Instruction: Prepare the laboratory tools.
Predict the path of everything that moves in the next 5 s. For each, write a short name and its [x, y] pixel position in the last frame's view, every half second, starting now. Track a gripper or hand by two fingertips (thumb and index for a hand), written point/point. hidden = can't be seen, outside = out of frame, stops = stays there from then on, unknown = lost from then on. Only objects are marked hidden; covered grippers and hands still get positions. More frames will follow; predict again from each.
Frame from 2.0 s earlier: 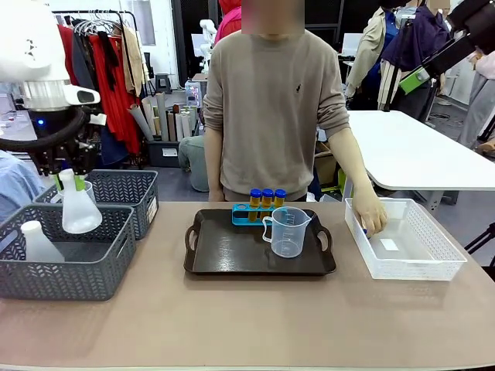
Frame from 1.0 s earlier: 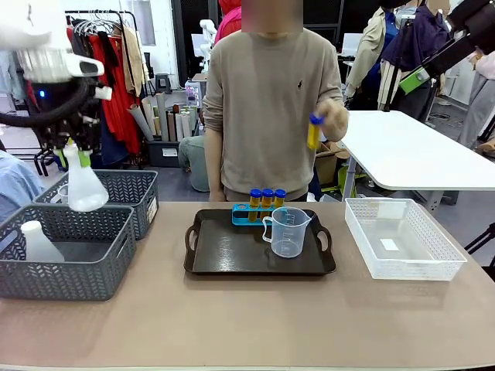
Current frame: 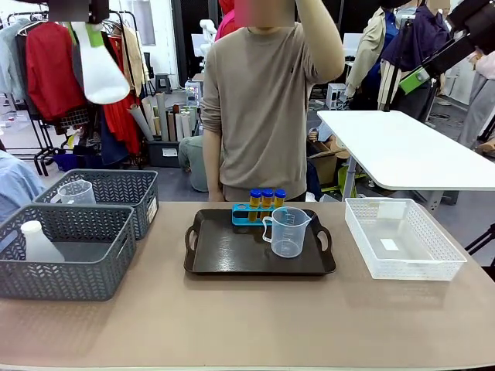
translucent white conical flask: [101, 66] [120, 53] [123, 58] [172, 100] [164, 106] [120, 93] [108, 91] [95, 90] [126, 110] [181, 145] [210, 176]
blue-capped test tube with yellow liquid: hidden hidden hidden [242, 69] [238, 170] [242, 201] [242, 203] stops
hand on the right: outside outside outside [244, 49]/[239, 40] [241, 157]/[235, 156] [247, 186]/[241, 188] [270, 191]/[270, 193] [294, 197]/[299, 198] outside outside outside
hand on the left: [221, 210]/[217, 220] [220, 209]/[215, 219] [217, 209]/[213, 219] [215, 209]/[210, 219] [214, 209]/[210, 219] [210, 209]/[206, 219] [210, 209]/[205, 218] [210, 208]/[205, 217] outside outside outside
robot's left gripper: [97, 46]/[82, 43] [112, 34]/[99, 31] [117, 41]/[104, 38] [166, 82]/[155, 81] [159, 89]/[148, 88] [110, 74]/[98, 73] [81, 70]/[68, 67] [82, 71]/[69, 68] [107, 86]/[96, 83] [181, 126]/[173, 122] [214, 173]/[208, 167]

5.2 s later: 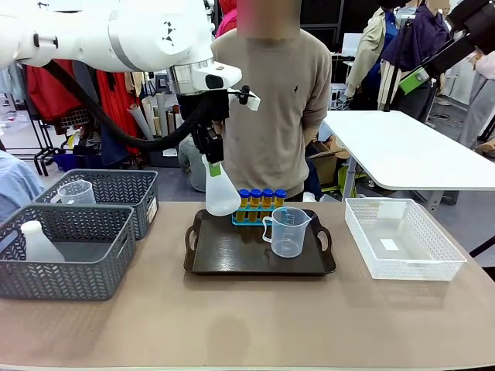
translucent white conical flask: [221, 189] [221, 191] [231, 207] [233, 223] [231, 229] [231, 232] stops
robot's left gripper: [217, 175]/[212, 169] [217, 177]/[212, 171] [231, 196]/[227, 189] [234, 213]/[230, 207] [232, 220]/[228, 214] [231, 224]/[227, 218] [232, 225]/[228, 219] [236, 220]/[227, 208] [236, 213]/[226, 199] stops

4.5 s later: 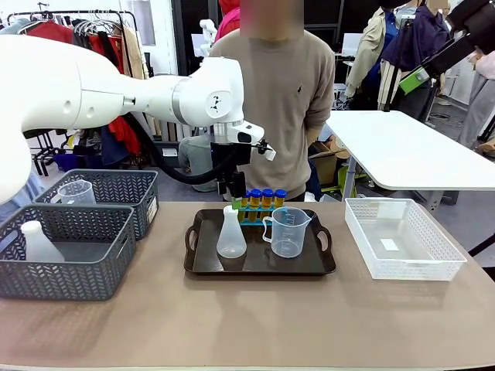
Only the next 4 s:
robot's left gripper: [237, 209]/[225, 195] [237, 210]/[225, 196] [237, 207]/[226, 193] [233, 156]/[223, 144] [214, 106]/[204, 96] [187, 86]/[176, 76] [179, 83]/[170, 72] [175, 87]/[166, 76] [175, 87]/[167, 76]

